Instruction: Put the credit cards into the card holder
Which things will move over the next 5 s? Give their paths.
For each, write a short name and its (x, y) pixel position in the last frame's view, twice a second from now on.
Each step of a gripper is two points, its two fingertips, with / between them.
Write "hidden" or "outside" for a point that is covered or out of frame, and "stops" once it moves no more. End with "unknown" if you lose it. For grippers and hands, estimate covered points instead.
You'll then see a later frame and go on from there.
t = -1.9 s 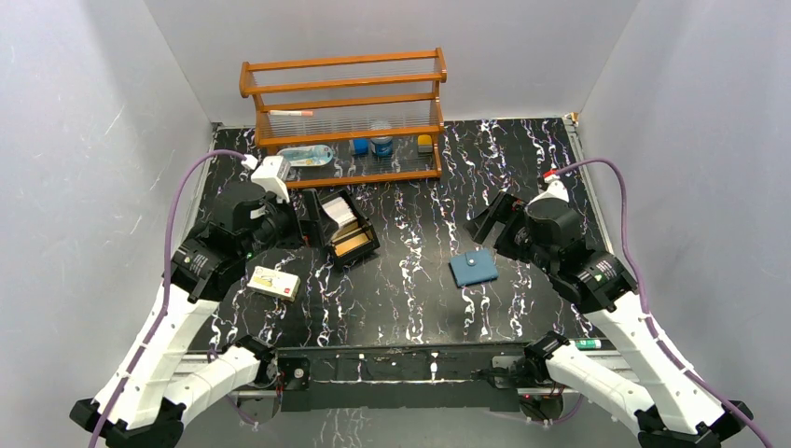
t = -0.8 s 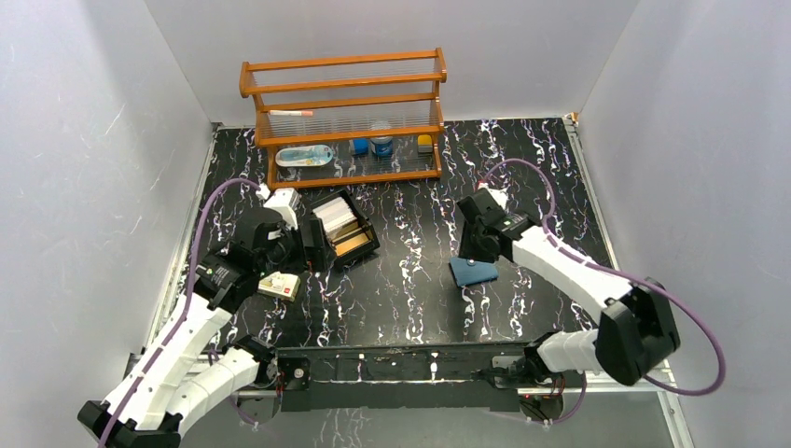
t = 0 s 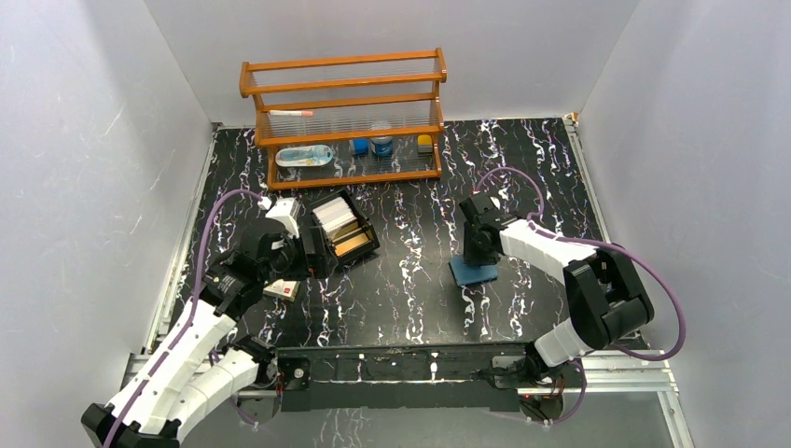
blue card holder: (473, 269) (470, 270) (438, 268) (434, 281) (429, 298) (419, 285) (423, 281) (424, 271) (431, 282) (419, 291) (409, 297)
robot's left gripper: (302, 261)/(336, 261) (303, 262)/(334, 261) (332, 257)/(353, 257) (349, 247)/(365, 249) (373, 256)/(383, 274) (399, 256)/(402, 286) (413, 266)/(415, 278) (402, 256)/(402, 256) (412, 279)/(412, 279) (396, 287)/(396, 287) (388, 294)/(388, 294)
robot's right gripper: (467, 262)/(479, 263) (467, 261)/(467, 261) (444, 254)/(444, 254) (435, 261)/(435, 261) (433, 272)/(433, 272) (429, 267)/(429, 267) (425, 257)/(425, 257) (433, 241)/(442, 251) (422, 271)/(434, 280) (426, 293)/(439, 302) (416, 296)/(428, 305)

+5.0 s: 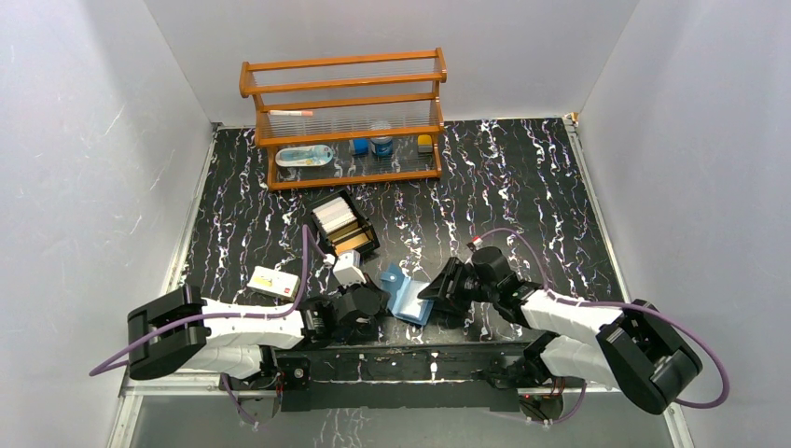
robot's left gripper: (388, 294)/(388, 294) (389, 295)/(389, 295) (389, 295)/(389, 295) (389, 294)/(389, 294) (388, 295)/(388, 295) (388, 295)/(388, 295) (388, 294)/(388, 294) (387, 295)/(387, 295) (388, 295)/(388, 295) (390, 307)/(395, 305) (382, 312)/(382, 312)
robot's right gripper: (419, 295)/(431, 304) (417, 281)/(432, 290) (417, 281)/(433, 291) (412, 278)/(425, 287) (409, 286)/(423, 295) (416, 289)/(429, 298) (416, 291)/(429, 299) (418, 291)/(432, 299) (413, 289)/(424, 295) (402, 286)/(412, 290) (394, 286)/(402, 289)

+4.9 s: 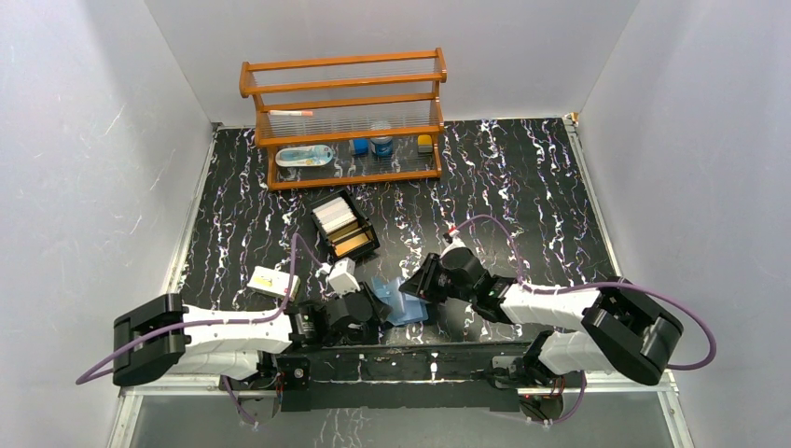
robot's left gripper: (387, 310)/(390, 309) (379, 314)/(379, 314) (371, 317)/(379, 314) (369, 314)/(381, 308) (381, 308)/(381, 308) (395, 312)/(398, 312) (371, 316)/(382, 314) (377, 301)/(391, 301) (359, 272)/(373, 271) (337, 221)/(353, 228) (336, 220)/(350, 232)
robot's right gripper: (400, 287)/(406, 289) (394, 295)/(398, 297) (395, 293)/(400, 295) (396, 293)/(403, 295) (383, 298)/(394, 300) (398, 301)/(408, 303) (397, 304)/(406, 306) (412, 297)/(419, 298) stops

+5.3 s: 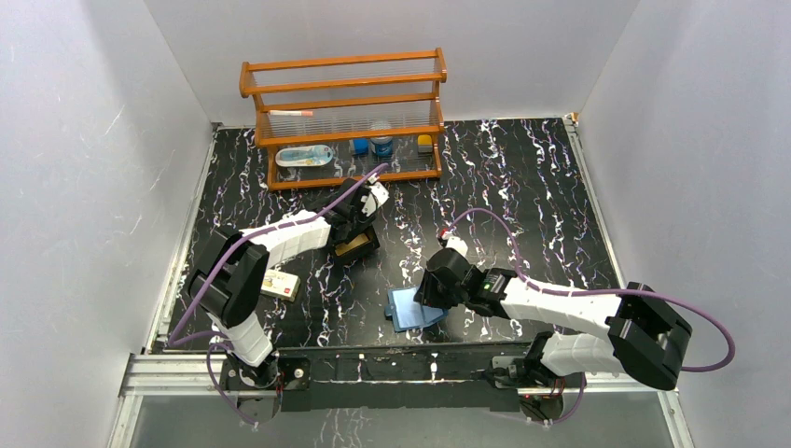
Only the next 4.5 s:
black card box: (345, 228) (342, 223) (342, 222) (340, 215) stops
orange credit card: (351, 244) (350, 238) (350, 237) (351, 233) hidden hidden (347, 228) (343, 226) (340, 223) (376, 234)
robot's left gripper: (331, 214)/(343, 228) (335, 214)/(340, 219) (333, 208)/(343, 221) (333, 210)/(341, 221) (337, 211)/(339, 214) (337, 210)/(338, 212) (340, 215)/(340, 215) (339, 205)/(339, 205) (349, 196)/(349, 196) (374, 247)/(374, 247)

